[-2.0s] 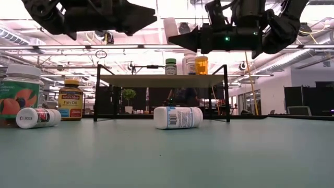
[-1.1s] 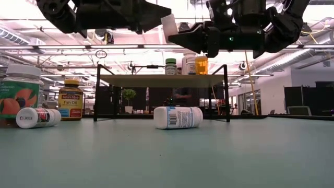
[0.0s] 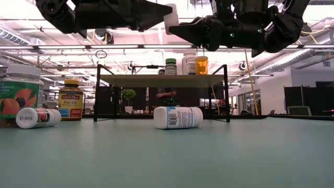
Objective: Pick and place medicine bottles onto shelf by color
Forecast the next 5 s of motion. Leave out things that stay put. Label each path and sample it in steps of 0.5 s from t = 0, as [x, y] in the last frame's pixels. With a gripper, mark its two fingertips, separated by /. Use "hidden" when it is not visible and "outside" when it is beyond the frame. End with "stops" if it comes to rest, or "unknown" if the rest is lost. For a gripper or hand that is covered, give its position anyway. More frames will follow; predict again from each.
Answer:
small plain white bottle: [171, 19] [171, 17] [172, 15] [171, 15] [169, 16] [168, 17] [167, 25] [166, 38] [166, 50] [169, 60] [171, 68]
robot's left gripper: [173, 14]/[173, 10] [173, 15]/[173, 10] [173, 7]/[173, 2] [173, 6]/[172, 1] [172, 6]/[172, 0] [173, 6]/[172, 1] [171, 19]/[173, 15] [167, 35]/[170, 33] [173, 50]/[178, 49] [173, 63]/[177, 62] [172, 65]/[178, 63]
robot's right gripper: [170, 29]/[171, 29] [170, 27]/[170, 26] [171, 25]/[170, 25] [170, 26]/[170, 26] [167, 26]/[167, 26] [167, 26]/[167, 26] [168, 36]/[170, 36] [185, 36]/[188, 39] [195, 19]/[198, 24] [196, 25]/[199, 29] [196, 24]/[199, 28]

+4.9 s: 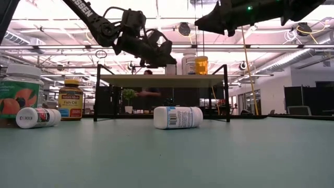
white melatonin bottle with blue label: [178, 118] [178, 118] [178, 118] [178, 118] [178, 118] [178, 118] [179, 118] [179, 118] [180, 118] [173, 63] [169, 31]
robot's left gripper: [172, 65]/[177, 63] [169, 64]/[177, 62] [162, 45]/[168, 43] [154, 71]/[154, 69] [152, 77]/[149, 73] [173, 88]/[173, 86] [179, 103]/[182, 100] [176, 121]/[179, 120] [177, 125]/[179, 128] [162, 80]/[167, 85] [167, 38]/[175, 38]
robot's right gripper: [196, 24]/[199, 28] [196, 25]/[199, 29] [196, 26]/[199, 30] [199, 11]/[200, 17] outside/[196, 7] [191, 8]/[193, 16] [191, 7]/[193, 15] [191, 7]/[193, 15] [192, 12]/[194, 19] [195, 32]/[199, 37] [177, 15]/[182, 35]

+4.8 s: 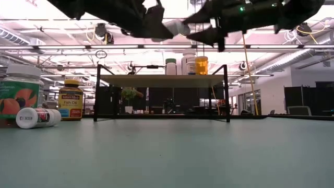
white melatonin bottle with blue label: [169, 31] [170, 32] [171, 34] [172, 37] [182, 38] [178, 42] [175, 46] [174, 46] [170, 43] [165, 40] [167, 42]
robot's left gripper: [164, 38]/[173, 38] [169, 39]/[177, 39] [170, 40]/[178, 39] [170, 45]/[179, 45] [179, 45]/[183, 41] [182, 40]/[185, 35] [182, 41]/[183, 37] [182, 41]/[183, 39] [176, 41]/[178, 39] [167, 35]/[170, 32] [167, 35]/[170, 31]
robot's right gripper: [182, 23]/[187, 37] [174, 25]/[180, 45] [171, 26]/[174, 41] [174, 32]/[178, 41] [185, 34]/[186, 40] [180, 51]/[179, 53] [179, 44]/[178, 46] [179, 45]/[178, 47] [175, 40]/[178, 42] [182, 21]/[187, 25] [194, 3]/[199, 10]

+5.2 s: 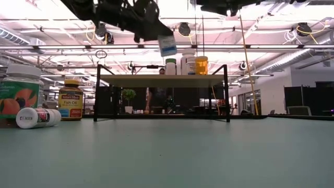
white melatonin bottle with blue label: [167, 42] [168, 55] [169, 63] [171, 63] stops
robot's left gripper: [169, 37]/[173, 34] [169, 58]/[173, 57] [171, 58]/[175, 56] [175, 59]/[179, 58] [177, 62]/[180, 61] [174, 61]/[180, 58] [156, 37]/[163, 33] [133, 53]/[135, 51] [151, 41]/[152, 35] [136, 46]/[137, 42] [118, 51]/[113, 44]
robot's right gripper: [197, 3]/[201, 9] outside/[204, 7] [200, 0]/[204, 8] outside/[204, 8] [200, 2]/[204, 10] [200, 2]/[204, 10] [201, 6]/[205, 15] [219, 9]/[219, 21] [317, 42]/[304, 64] [267, 58]/[258, 75] [251, 51]/[246, 61]

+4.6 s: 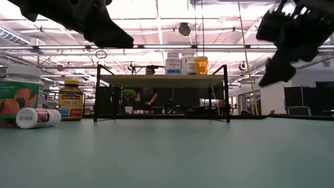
white Trader Joe's bottle with blue stripes: hidden hidden hidden hidden hidden hidden [329, 102] [313, 101] [290, 100] [272, 100] [211, 89]
robot's left gripper: [134, 46]/[134, 42] [114, 49]/[107, 40] [105, 55]/[96, 47] [116, 57]/[109, 51] [114, 59]/[106, 52] [113, 60]/[105, 54] [108, 63]/[98, 58] [107, 63]/[97, 57] [103, 64]/[92, 60] [107, 64]/[97, 59] [123, 60]/[112, 58]
robot's right gripper: [267, 66]/[261, 82] [263, 46]/[256, 56] outside outside outside outside outside outside/[323, 88] [325, 81]/[283, 96] [278, 107]/[240, 112] [199, 111]/[194, 109]

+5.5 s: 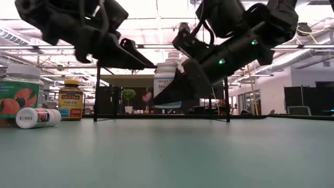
white Trader Joe's bottle with blue stripes: [168, 86] [166, 85] [165, 86] [169, 92] [167, 89] [164, 87] [158, 76] [153, 64] [149, 55] [148, 53] [147, 59]
robot's left gripper: [154, 66]/[145, 68] [173, 70]/[168, 72] [173, 76]/[171, 78] [176, 68]/[173, 70] [176, 70]/[171, 72] [175, 71]/[171, 72] [160, 63]/[158, 63] [151, 52]/[151, 51] [147, 44]/[146, 43] [150, 52]/[151, 52] [148, 65]/[149, 65]
robot's right gripper: [157, 101]/[160, 99] [156, 100]/[160, 99] [156, 100]/[160, 98] [160, 106]/[164, 103] [157, 100]/[161, 99] [156, 99]/[160, 98] [155, 82]/[162, 83] [172, 71]/[179, 71] [176, 81]/[183, 80] stops

